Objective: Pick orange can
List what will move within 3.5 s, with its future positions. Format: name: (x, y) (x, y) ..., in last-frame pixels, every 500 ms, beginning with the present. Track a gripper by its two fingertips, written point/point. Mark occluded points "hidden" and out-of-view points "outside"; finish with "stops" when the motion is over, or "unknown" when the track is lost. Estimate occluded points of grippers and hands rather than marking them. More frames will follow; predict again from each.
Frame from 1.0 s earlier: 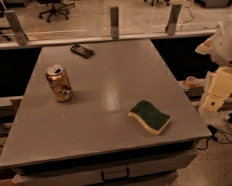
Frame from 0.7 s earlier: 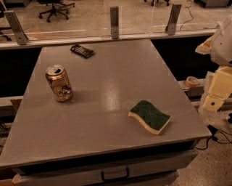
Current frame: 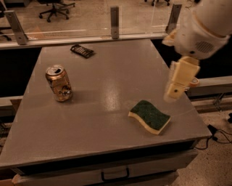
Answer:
robot gripper: (170, 101)/(166, 96) (124, 93)/(120, 88) (94, 92)/(91, 87) (84, 94)/(82, 88) (63, 97)/(62, 90) (52, 97)/(54, 85) (45, 93)/(50, 80) (42, 90)/(48, 77)

